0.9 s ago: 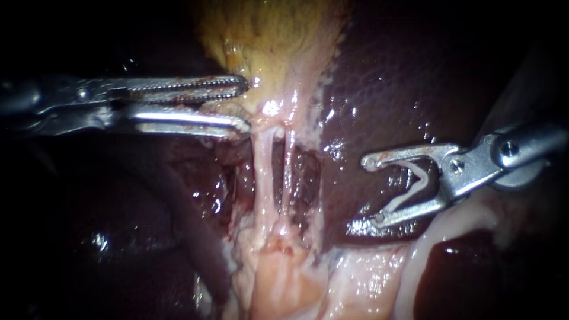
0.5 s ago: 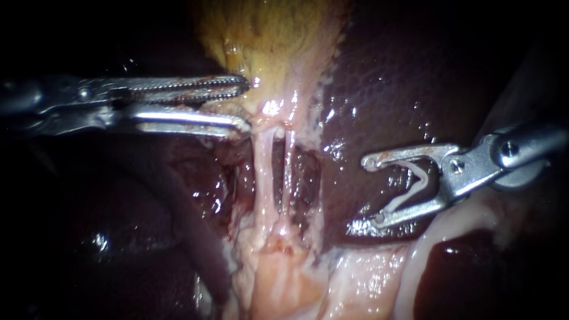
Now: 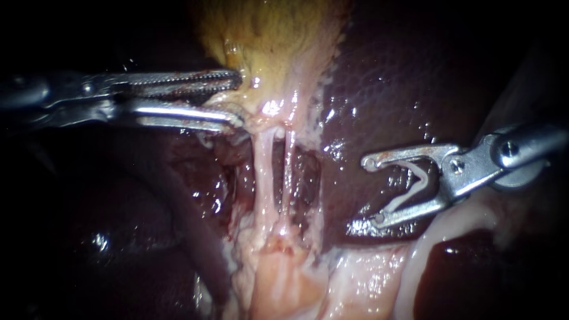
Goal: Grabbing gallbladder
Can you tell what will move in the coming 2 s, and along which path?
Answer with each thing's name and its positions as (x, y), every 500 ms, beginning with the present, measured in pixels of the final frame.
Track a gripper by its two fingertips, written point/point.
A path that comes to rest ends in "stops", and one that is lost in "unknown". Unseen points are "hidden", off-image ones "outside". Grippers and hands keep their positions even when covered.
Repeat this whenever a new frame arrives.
left gripper: (240, 78)/(244, 124) (239, 87)/(244, 137) (240, 89)/(247, 137) (246, 104)/(250, 127) (238, 113)/(238, 119)

